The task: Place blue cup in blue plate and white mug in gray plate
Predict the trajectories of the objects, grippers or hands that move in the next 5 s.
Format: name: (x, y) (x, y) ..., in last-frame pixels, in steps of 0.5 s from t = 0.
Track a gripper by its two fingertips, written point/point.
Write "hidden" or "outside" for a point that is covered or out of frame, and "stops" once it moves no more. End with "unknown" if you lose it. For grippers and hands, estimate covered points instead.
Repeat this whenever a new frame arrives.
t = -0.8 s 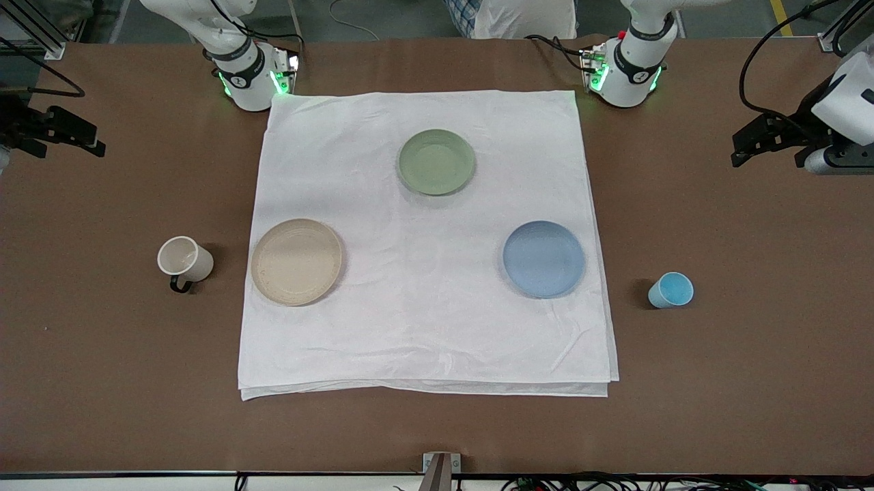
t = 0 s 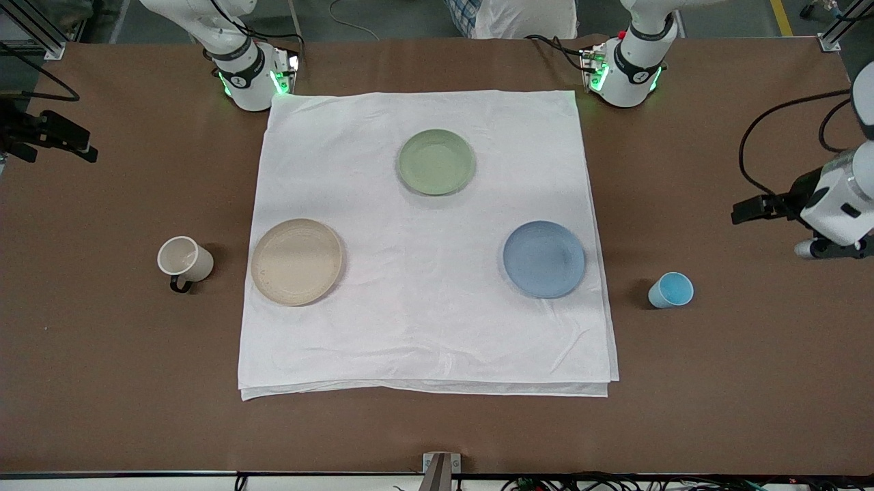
white mug with black handle: (184, 261) (184, 261) (184, 261) (198, 258) (232, 251) (266, 244) (284, 245) stops
blue cup: (671, 291) (671, 291) (671, 291) (656, 284) (620, 267) (584, 250) (555, 247) (546, 247) stops
robot's left gripper: (735, 218)/(785, 214) (700, 267)/(741, 263) (689, 284)/(718, 281) (679, 288)/(696, 286) (675, 285)/(676, 285) (601, 249)/(602, 249) (558, 242)/(560, 242) (565, 262)/(590, 254) (656, 265)/(706, 255) (722, 206)/(779, 202) (725, 170)/(783, 168)
robot's right gripper: (38, 158)/(94, 158) (94, 266)/(141, 267) (148, 292)/(185, 295) (169, 284)/(192, 285) (180, 281)/(187, 282) (247, 267)/(254, 268) (278, 266)/(285, 267) (272, 268)/(291, 271) (194, 267)/(235, 268) (87, 228)/(133, 229) (65, 220)/(114, 221)

